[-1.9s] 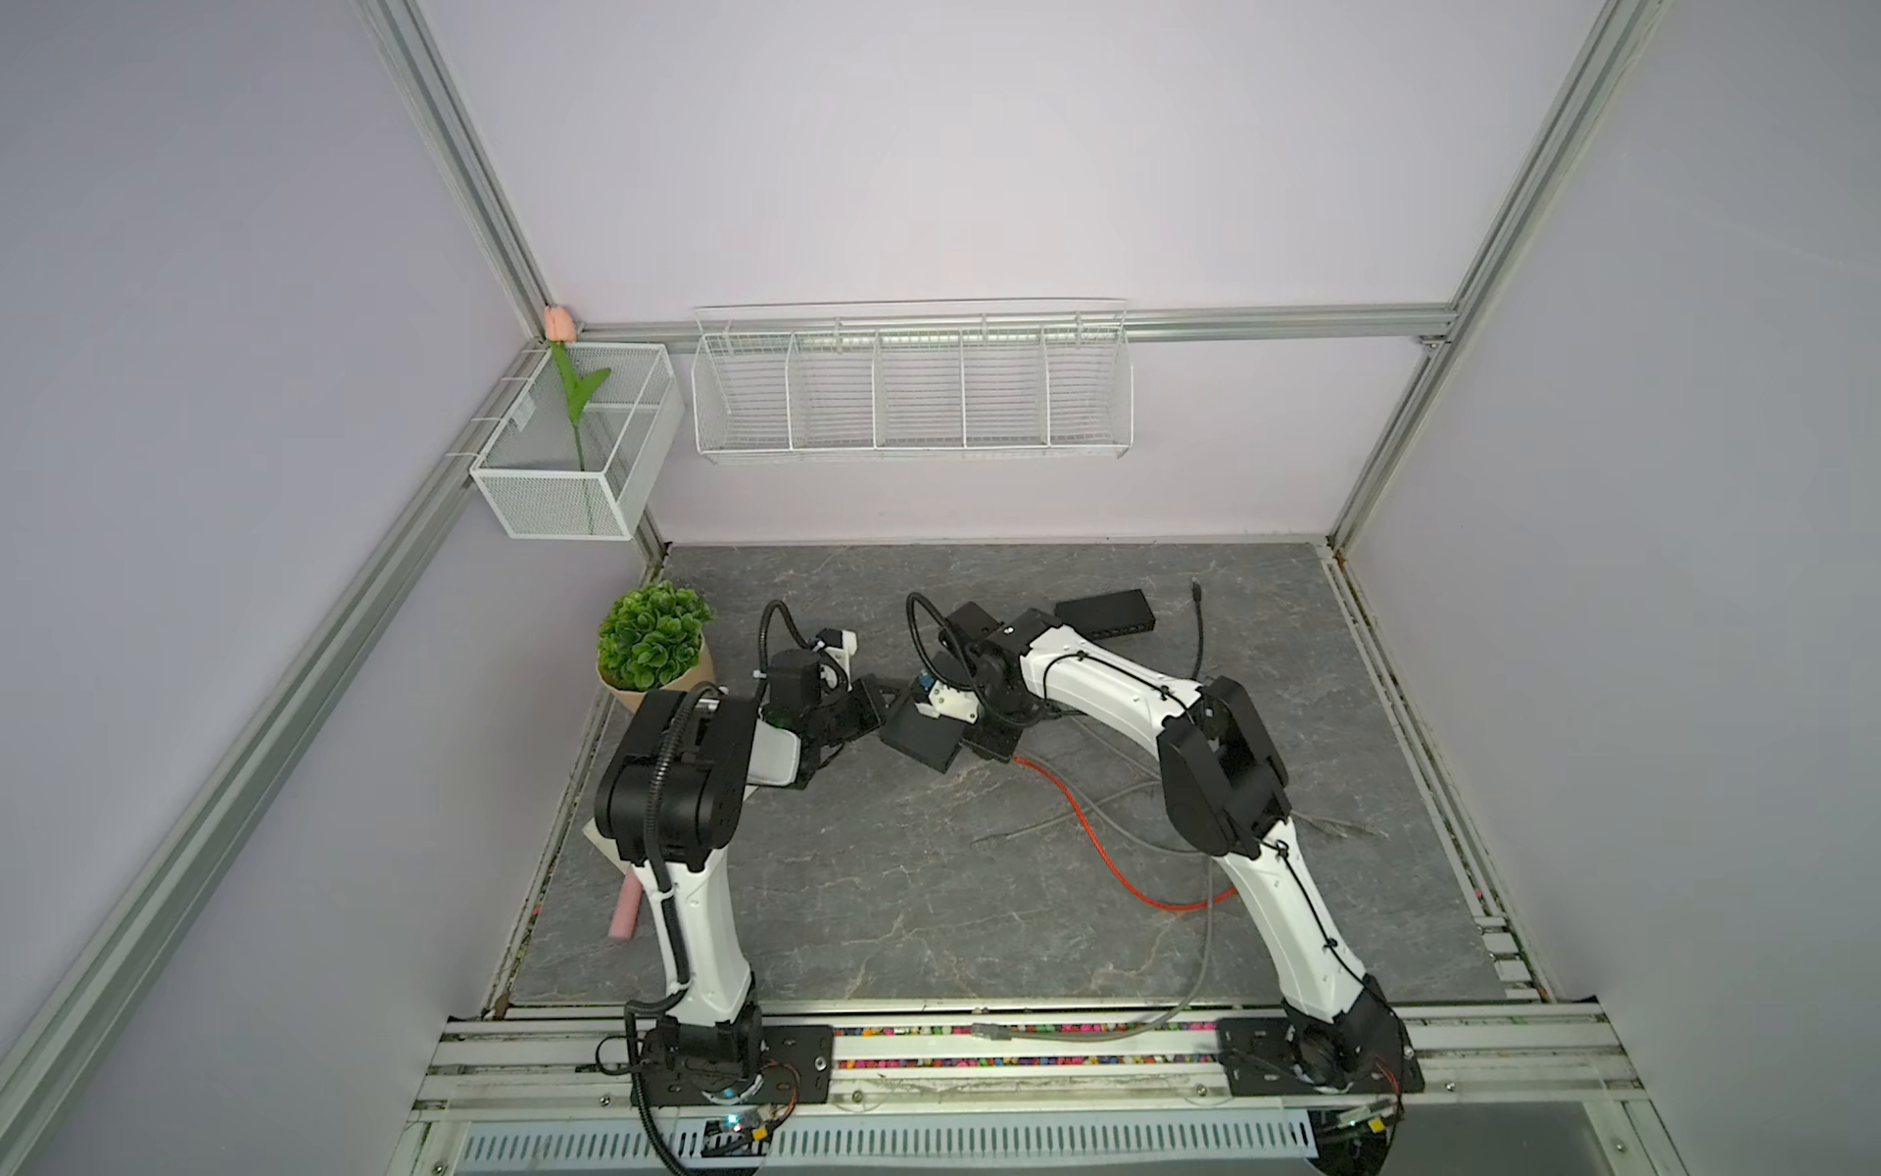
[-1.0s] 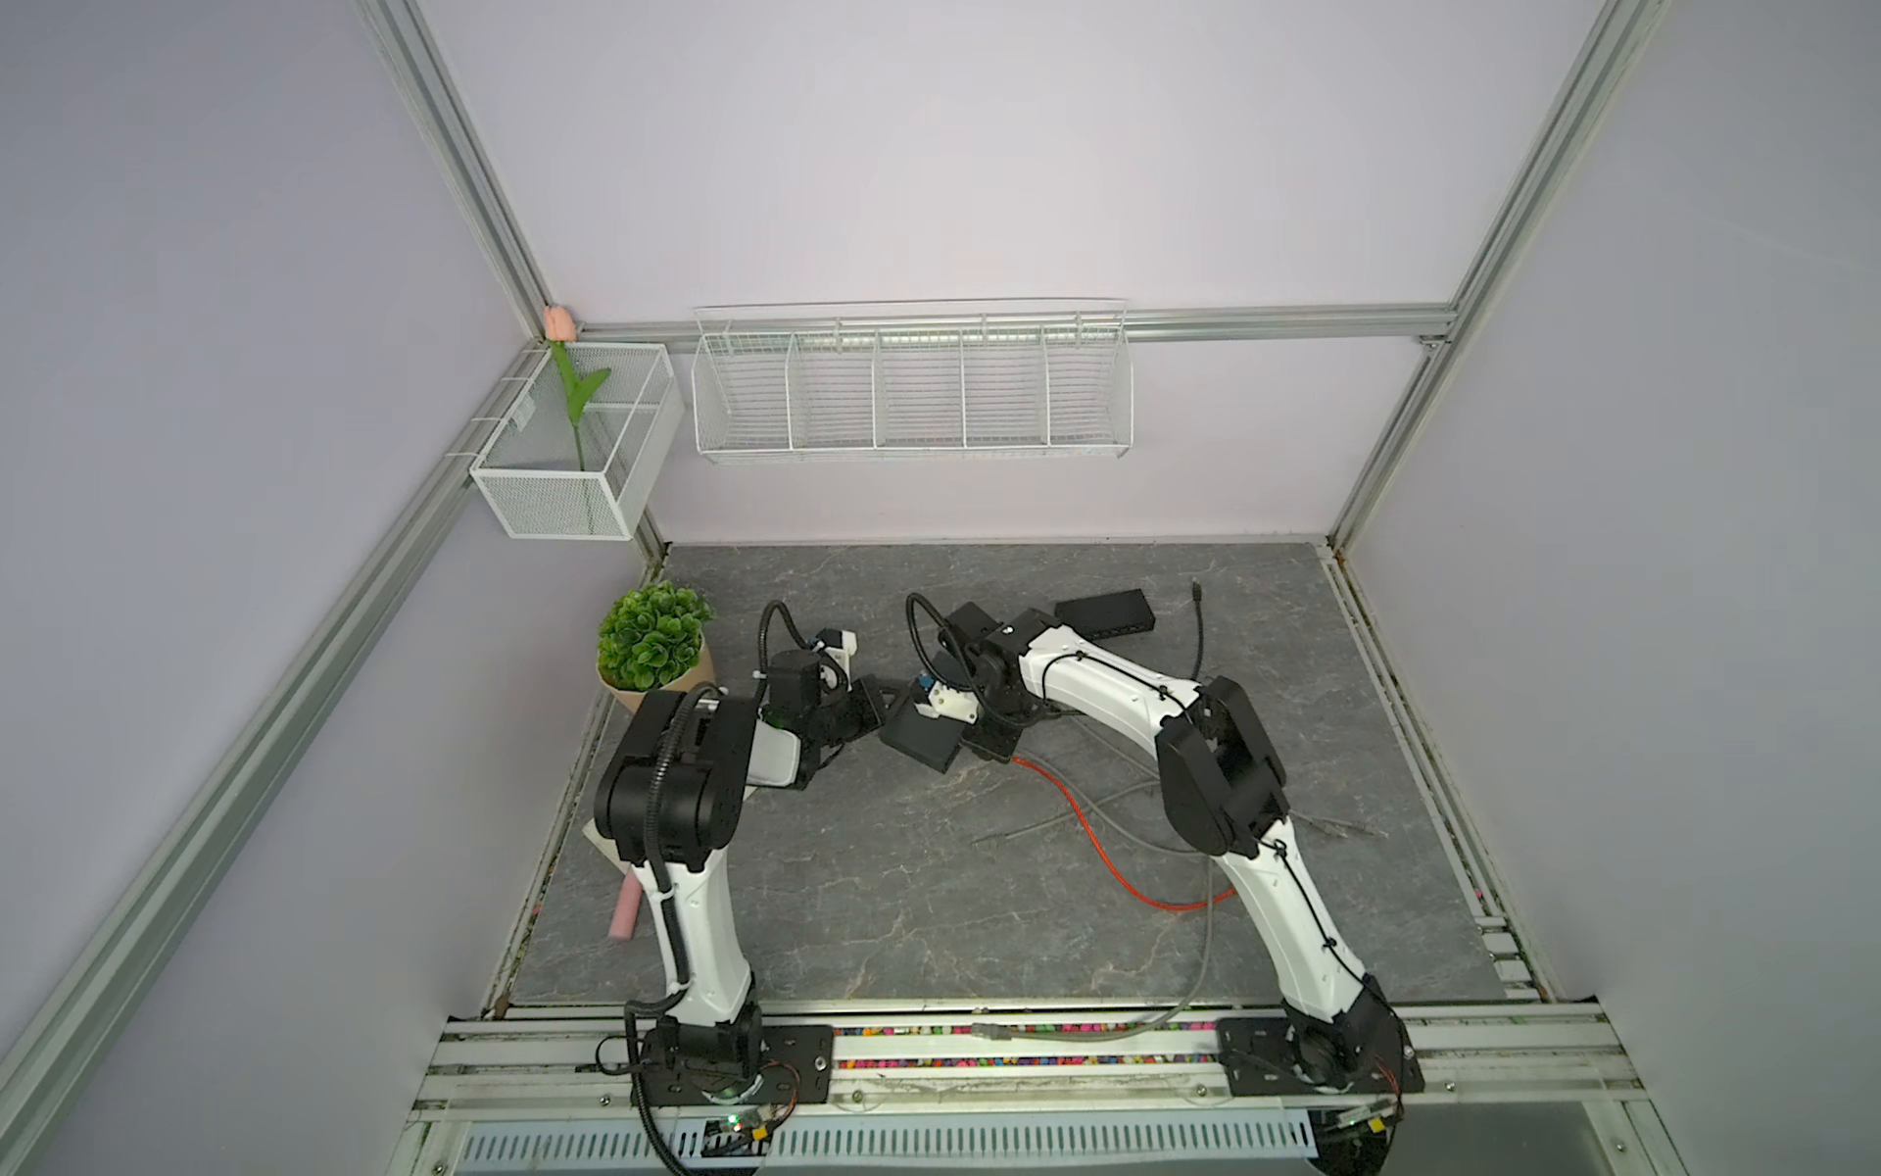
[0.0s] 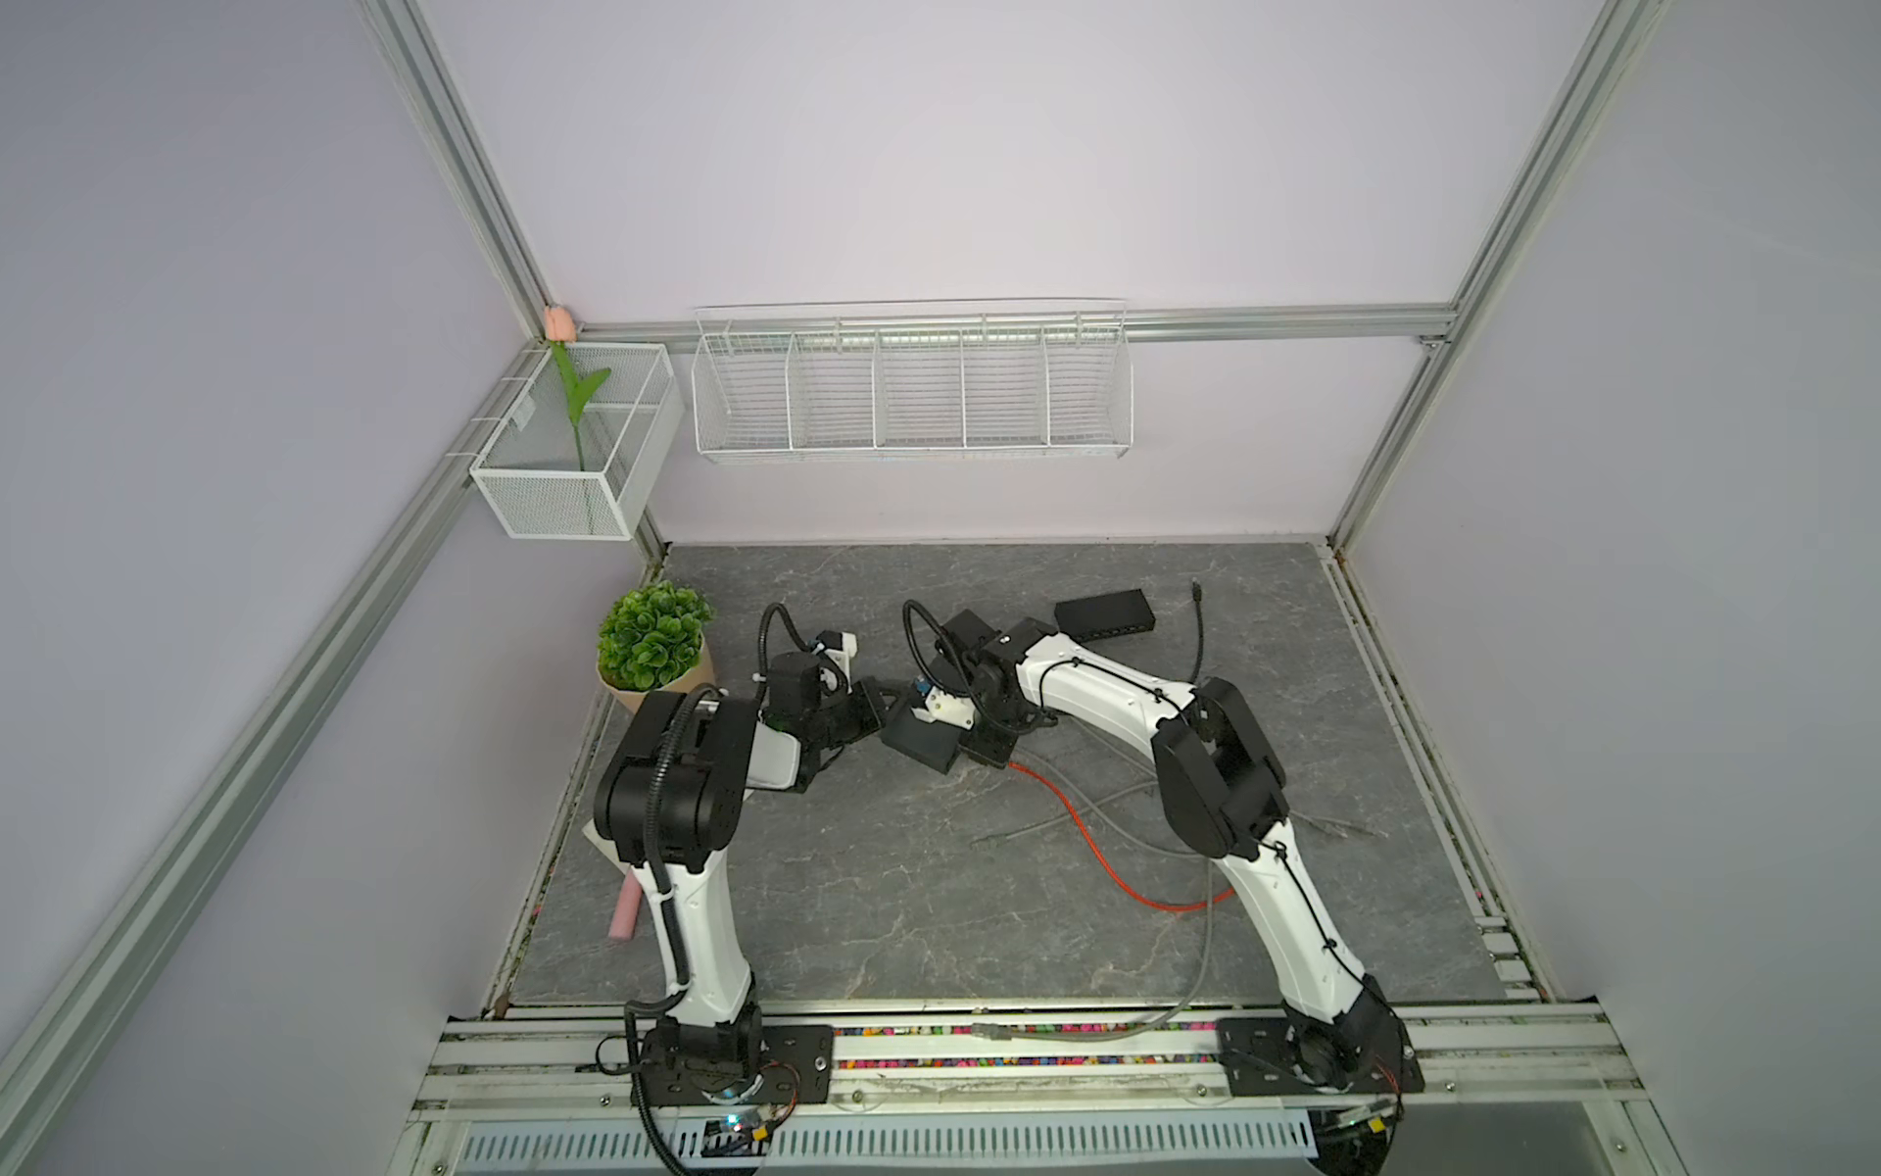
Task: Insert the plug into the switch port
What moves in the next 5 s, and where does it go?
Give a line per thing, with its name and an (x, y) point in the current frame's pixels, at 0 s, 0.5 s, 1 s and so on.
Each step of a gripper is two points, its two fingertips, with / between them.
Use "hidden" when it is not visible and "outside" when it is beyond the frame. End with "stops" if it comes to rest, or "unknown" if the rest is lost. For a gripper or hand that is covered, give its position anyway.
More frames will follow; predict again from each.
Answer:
black network switch: (935, 717) (935, 717) (935, 717) (906, 694) (895, 686) (889, 683) (888, 682) (888, 682) (888, 682) (896, 690) (932, 721)
red ethernet cable: (1105, 856) (1105, 856) (1105, 856) (1065, 837) (1050, 834) (1047, 839) (1046, 841) (1049, 841) (1055, 843) (1065, 847) (1079, 865)
gray ethernet cable: (1202, 958) (1202, 958) (1202, 958) (1167, 935) (1156, 929) (1155, 929) (1155, 929) (1155, 929) (1155, 929) (1160, 931) (1180, 941)
left gripper: (890, 714)/(905, 688) (893, 714)/(908, 688) (896, 714)/(911, 688) (920, 721)/(928, 695) (921, 726)/(927, 699) (870, 691)/(882, 667) (851, 674)/(866, 651) (854, 668)/(869, 646) (842, 645)/(857, 626) (855, 669)/(871, 648) (892, 698)/(909, 677)

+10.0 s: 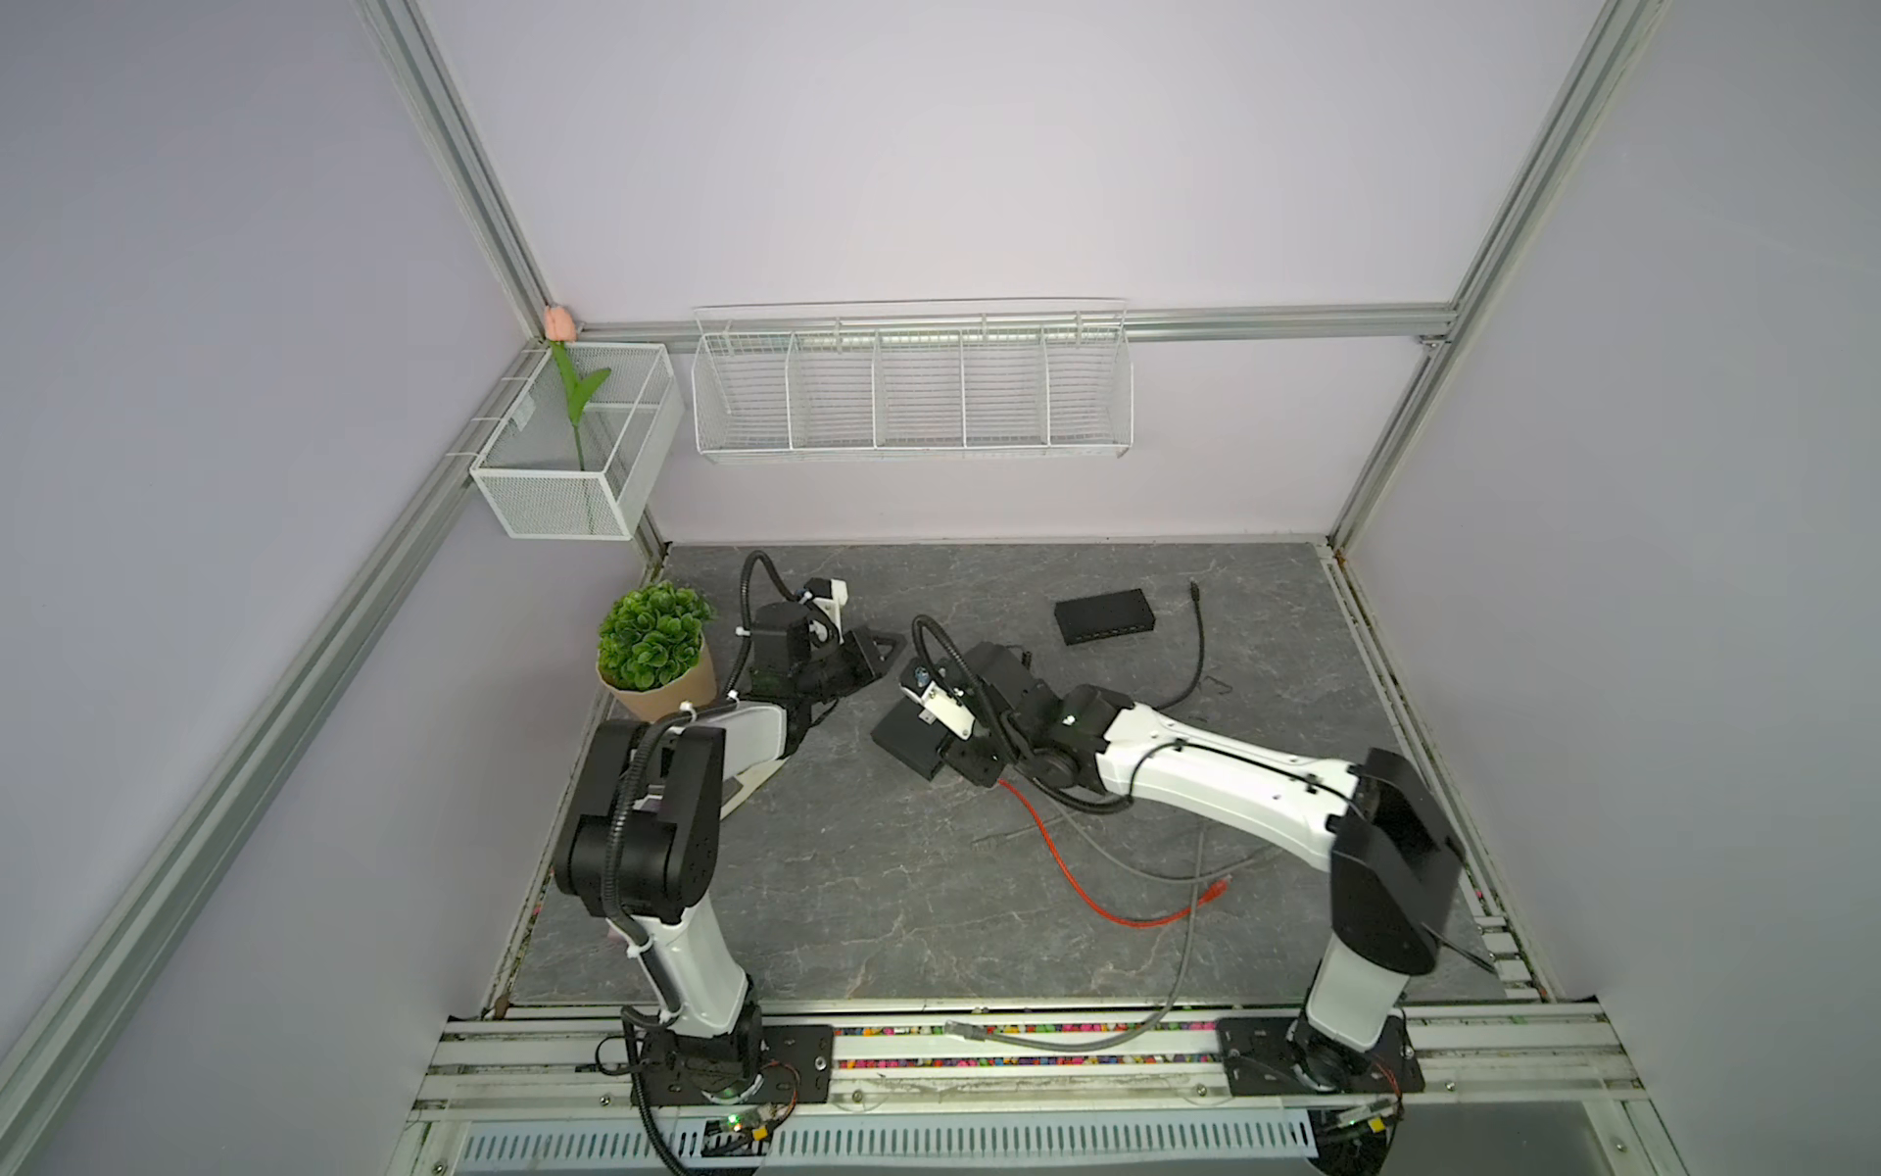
gray ethernet cable: (1184, 944) (1184, 944) (1180, 928) (1167, 889) (1155, 850) (1125, 836) (1123, 838) (1123, 838) (1123, 841) hidden hidden
left gripper: (885, 664)/(896, 641) (860, 711)/(873, 679) (849, 750)/(862, 706) (870, 737)/(879, 700) (890, 723)/(896, 694) (951, 714)/(948, 686) (979, 711)/(976, 691) (982, 709)/(979, 691) (979, 703)/(967, 688) (938, 717)/(927, 697) (917, 732)/(908, 711)
right gripper: (949, 761)/(964, 750) (915, 929)/(929, 914) (890, 952)/(899, 940) (949, 855)/(956, 844) (1008, 759)/(1014, 747) (1019, 736)/(1022, 724) (1005, 738)/(1008, 726) (1002, 738)/(1005, 726) (991, 794)/(1002, 773) (979, 735)/(997, 713) (960, 711)/(980, 690)

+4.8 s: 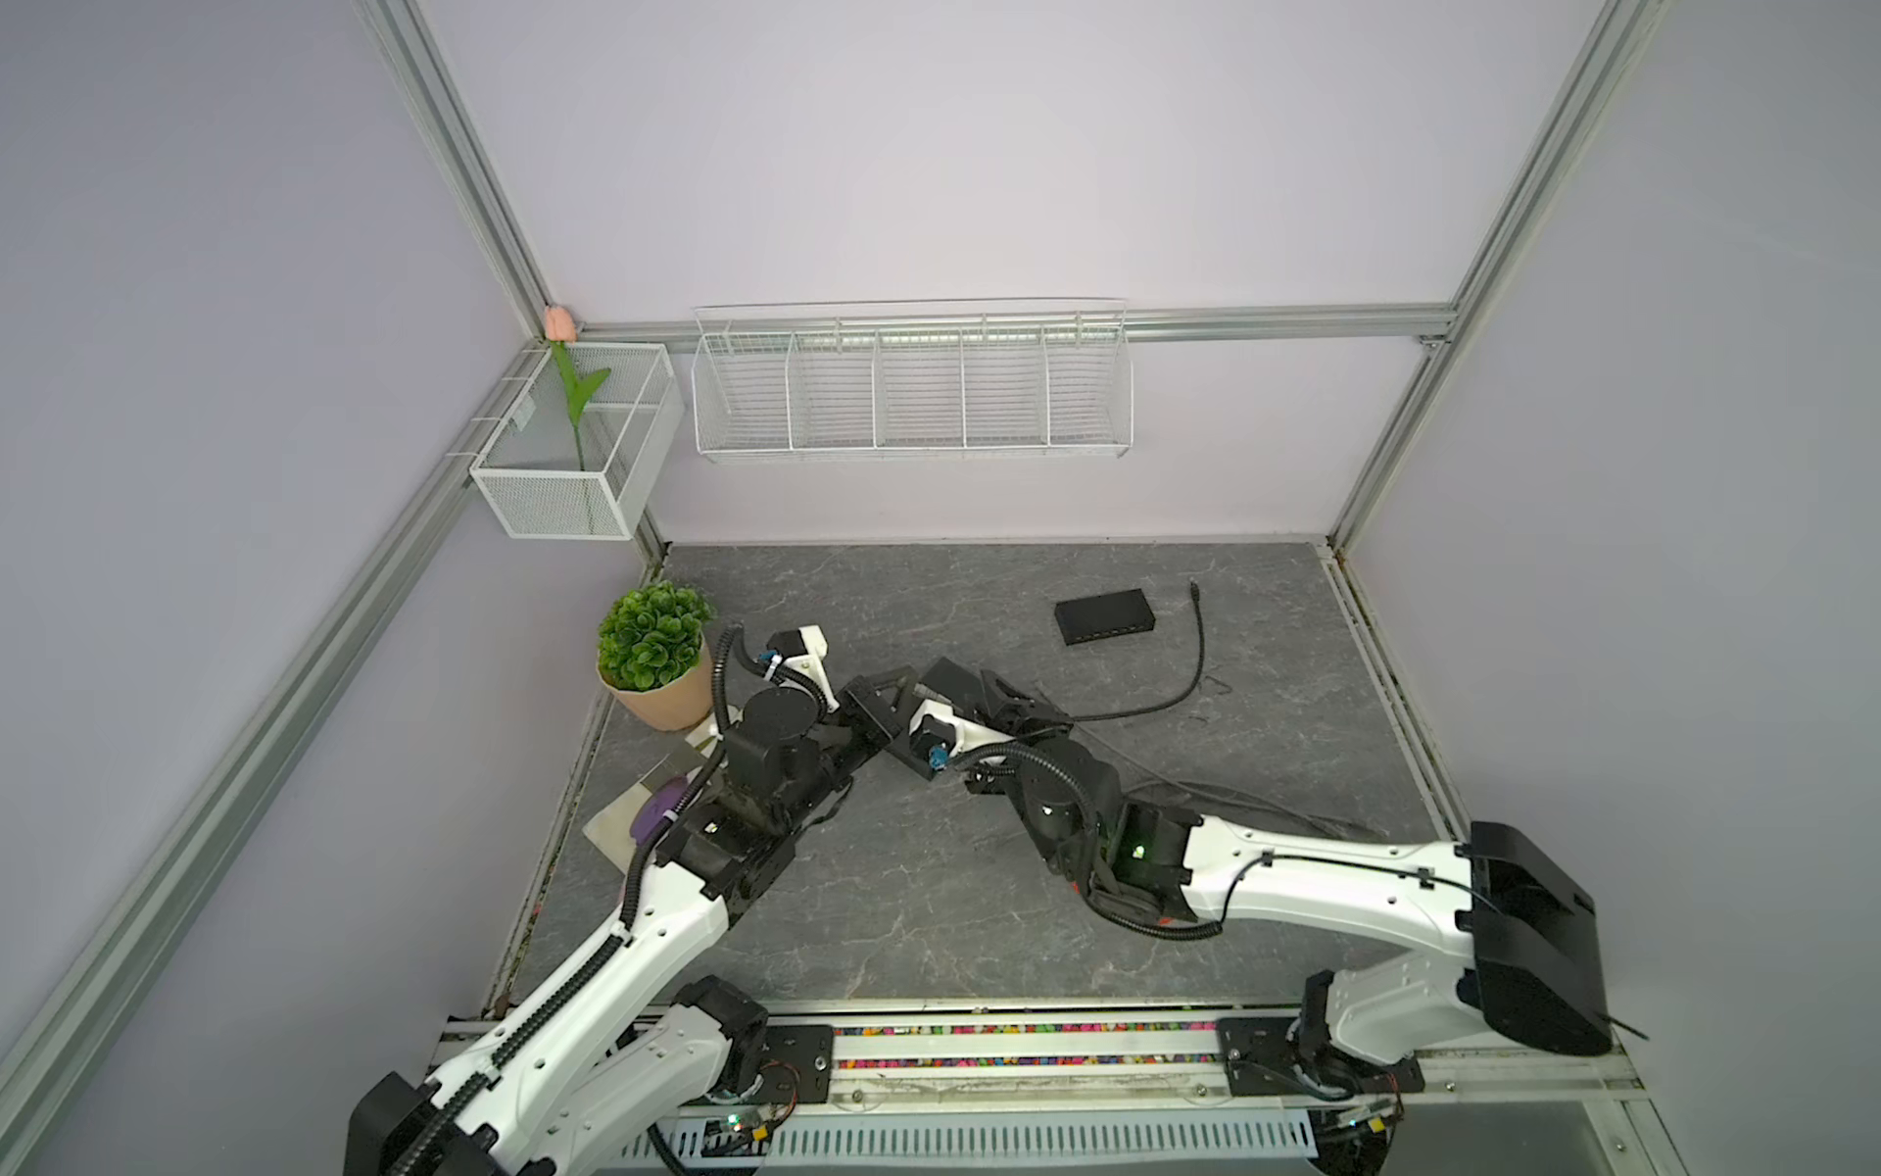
left gripper: (914, 726)/(902, 703) (922, 741)/(915, 722) (928, 752)/(925, 737) (923, 750)/(920, 735) (919, 750)/(916, 735) (910, 753)/(907, 739) (900, 754)/(897, 741) (921, 759)/(918, 747) stops
right gripper: (973, 700)/(993, 676) (942, 729)/(959, 711) (915, 752)/(929, 737) (905, 750)/(920, 735) (901, 750)/(916, 735) (908, 755)/(923, 740) (962, 739)/(978, 719) (962, 759)/(976, 742) (936, 768)/(948, 753) (918, 767)/(930, 753) (903, 767)/(915, 753)

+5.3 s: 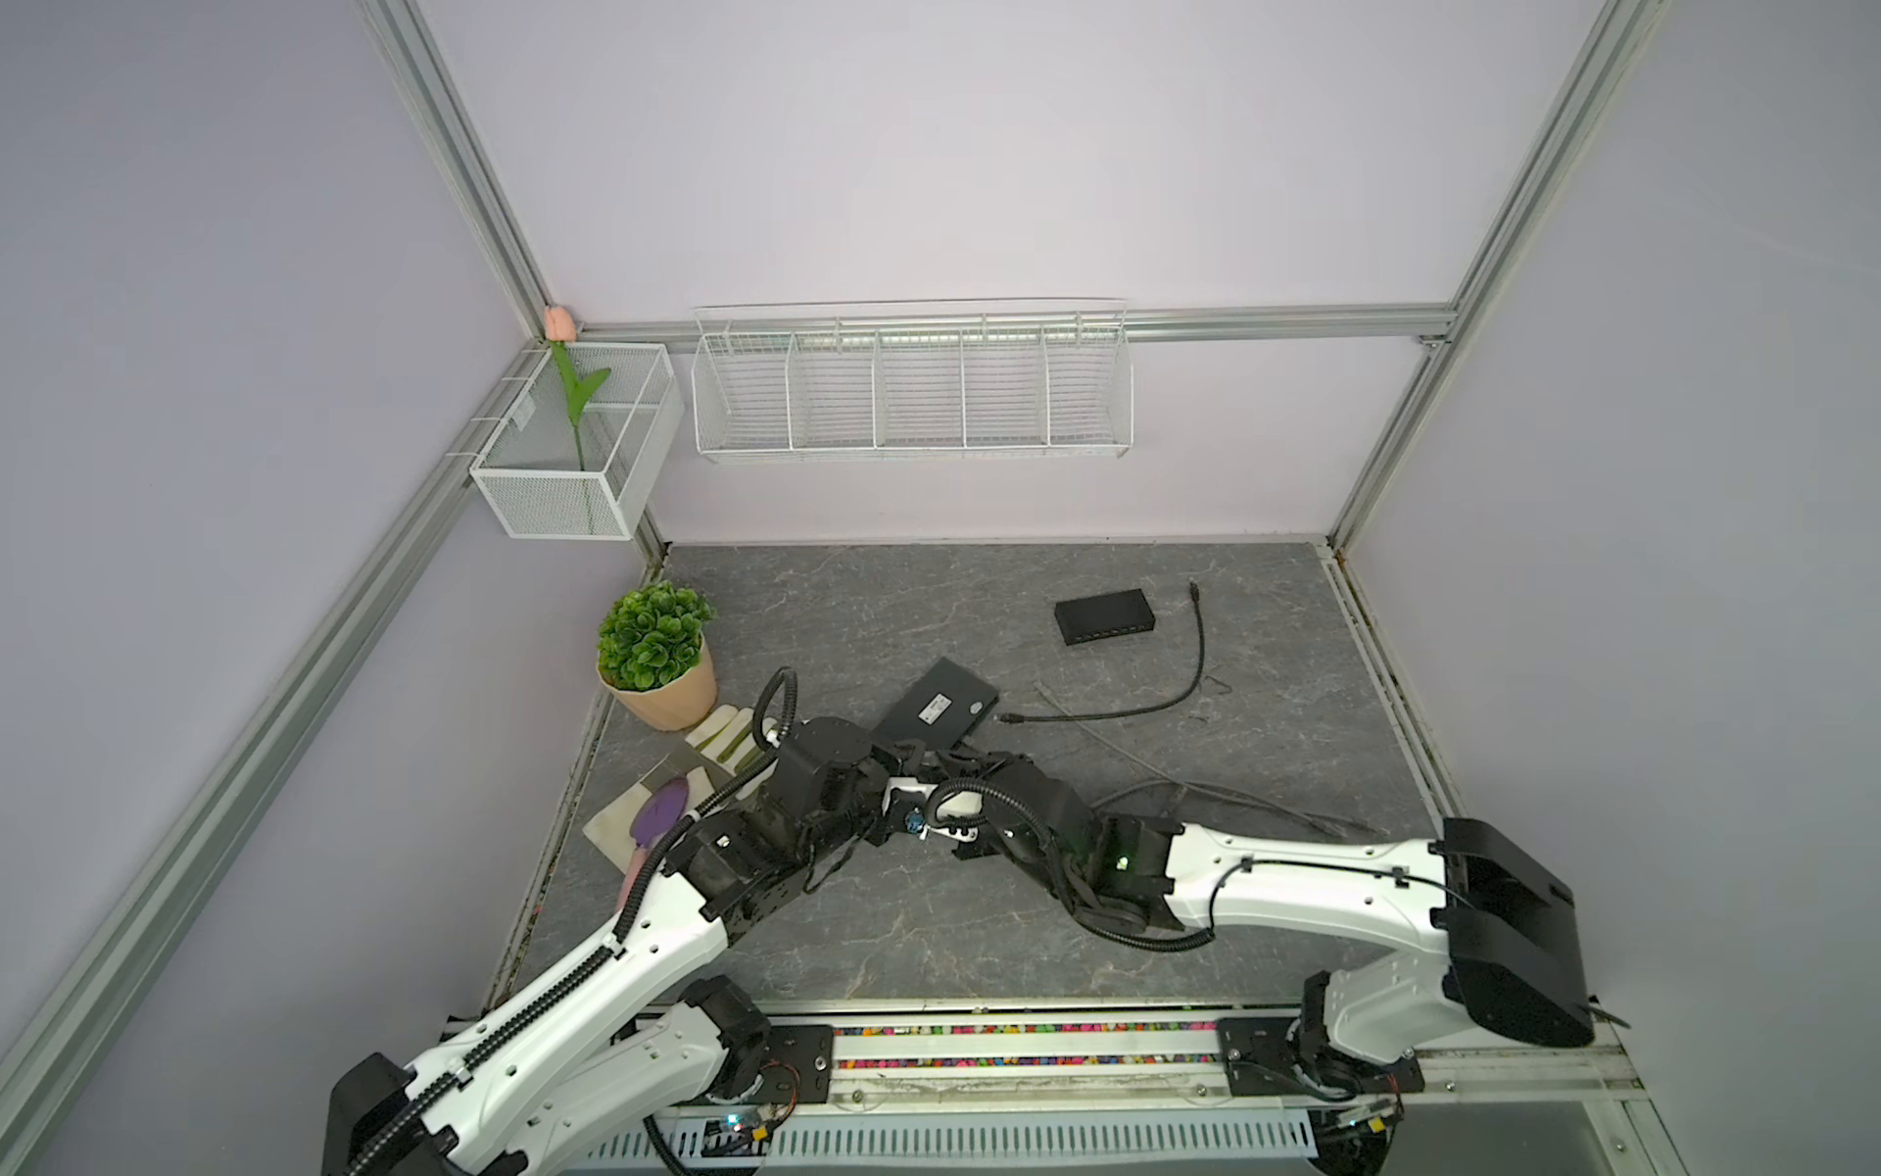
gray ethernet cable: (1058, 806) (1065, 808) (1090, 818) (1111, 831) stops
left gripper: (911, 764)/(908, 753) (906, 753)/(899, 736) (887, 709)/(874, 674) (875, 663)/(867, 622) (901, 666)/(909, 639) (915, 668)/(933, 651) (911, 670)/(929, 653) (911, 679)/(929, 661) stops
right gripper: (896, 767)/(908, 753) (909, 767)/(921, 752) (978, 741)/(990, 729) (1032, 703)/(1045, 694) (1017, 719)/(1027, 711) (1005, 728)/(1014, 719) (996, 726)/(1005, 717) stops

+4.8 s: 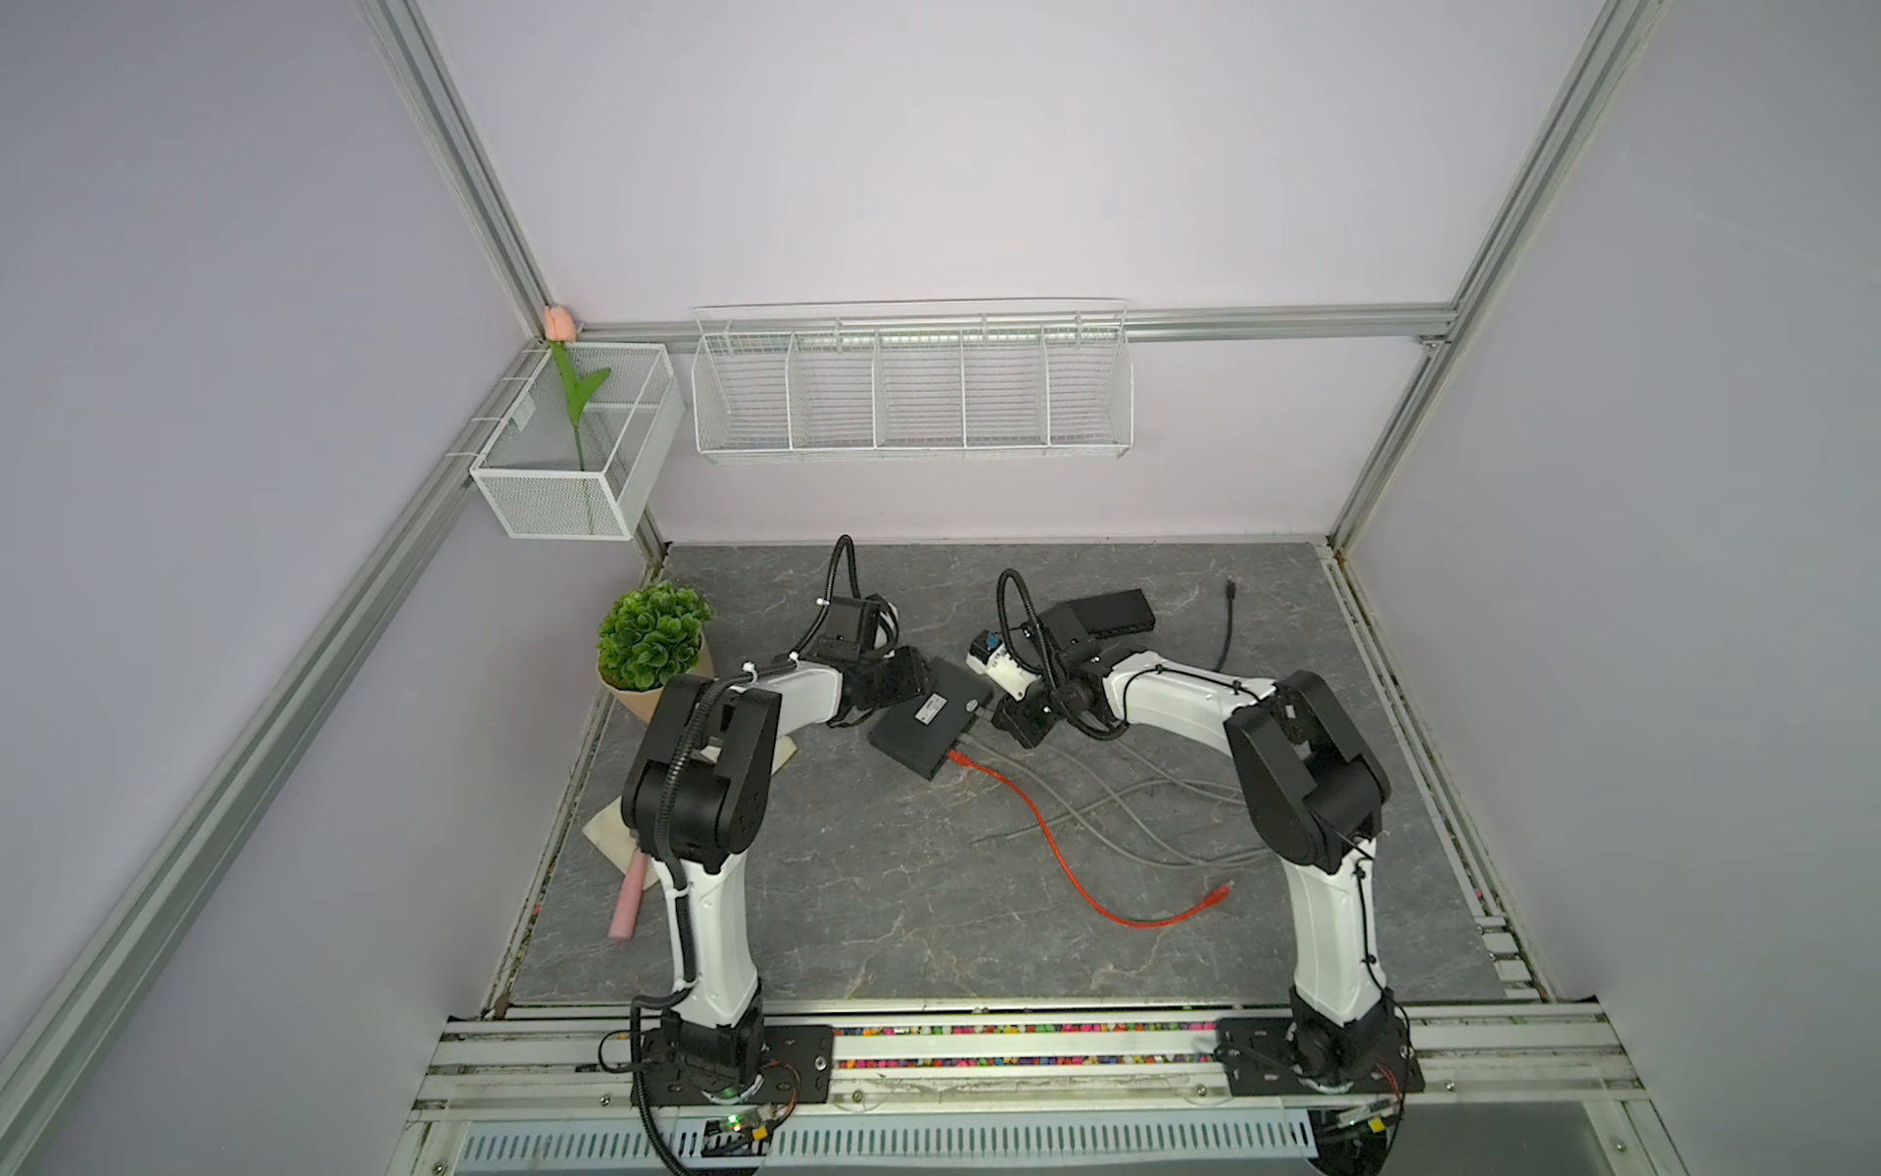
left gripper: (914, 688)/(932, 667) (914, 688)/(932, 667) (914, 688)/(932, 667) (914, 688)/(932, 667) (914, 688)/(932, 667) (917, 685)/(935, 664) (917, 685)/(935, 664) (923, 679)/(940, 659) (905, 667)/(920, 644) (858, 638)/(864, 600) (876, 703)/(879, 664)
right gripper: (991, 723)/(999, 714) (991, 723)/(999, 714) (991, 723)/(999, 714) (991, 723)/(999, 714) (988, 720)/(997, 712) (988, 714)/(996, 706) (988, 714)/(996, 706) (982, 709)/(991, 700) (961, 700)/(970, 691) (958, 711)/(970, 700) (949, 729)/(961, 717)

